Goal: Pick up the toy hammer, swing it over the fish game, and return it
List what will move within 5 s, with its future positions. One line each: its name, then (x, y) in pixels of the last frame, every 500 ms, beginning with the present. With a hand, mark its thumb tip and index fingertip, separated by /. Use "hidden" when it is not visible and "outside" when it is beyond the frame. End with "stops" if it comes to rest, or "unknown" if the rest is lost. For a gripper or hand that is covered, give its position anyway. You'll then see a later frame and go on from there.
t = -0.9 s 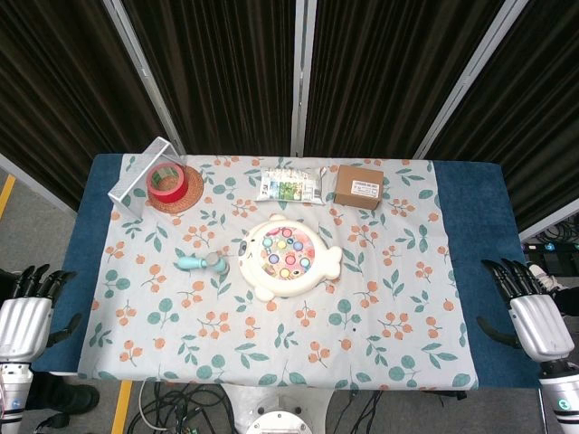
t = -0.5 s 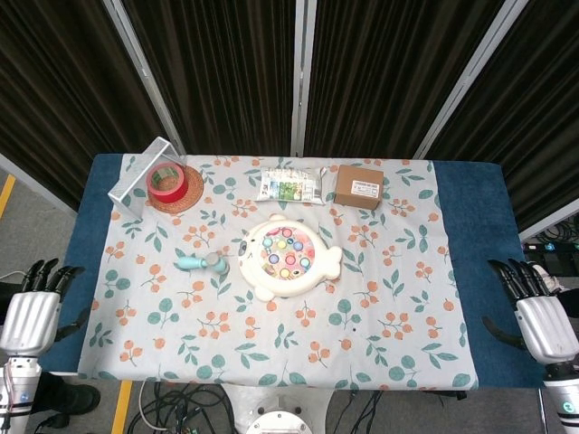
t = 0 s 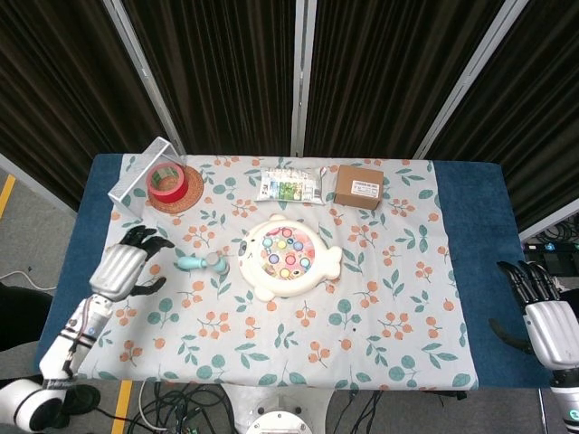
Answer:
light blue toy hammer: (204, 263) (204, 263) (204, 263) (204, 263) (203, 259) (208, 250) (233, 241) (247, 236) (256, 233) (258, 235) (255, 231)
left robot hand: (165, 278)/(174, 246) (201, 275)/(210, 250) (209, 275)/(215, 254) (211, 272)/(215, 255) (210, 268)/(214, 252) (214, 257)/(219, 241) (237, 251)/(244, 236) (249, 243)/(258, 230) (257, 240)/(268, 227) (259, 243)/(270, 230) (255, 239)/(266, 226)
right robot hand: (490, 319)/(498, 263) (494, 318)/(502, 261) (494, 318)/(501, 262) (493, 317)/(500, 261) (492, 318)/(499, 262) (493, 320)/(500, 264) (495, 322)/(504, 266) (497, 323)/(506, 266) (500, 323)/(509, 266) (502, 324)/(511, 267) (504, 324)/(514, 267)

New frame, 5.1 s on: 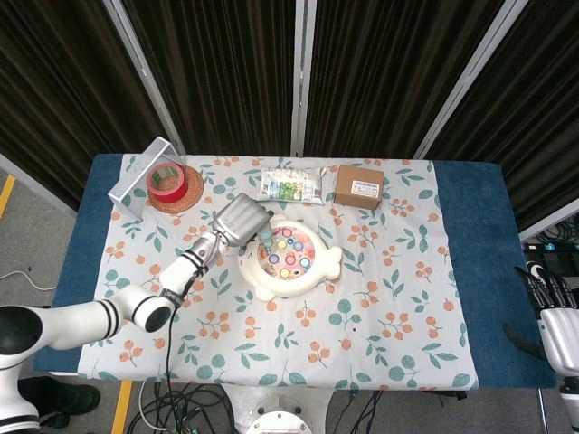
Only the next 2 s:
light blue toy hammer: (254, 230) (205, 237) (194, 253) (194, 260) (193, 263)
left robot hand: (254, 238)/(265, 224) (210, 246)/(215, 229) (199, 261)/(204, 244) (198, 269)/(203, 251) (197, 273)/(202, 254)

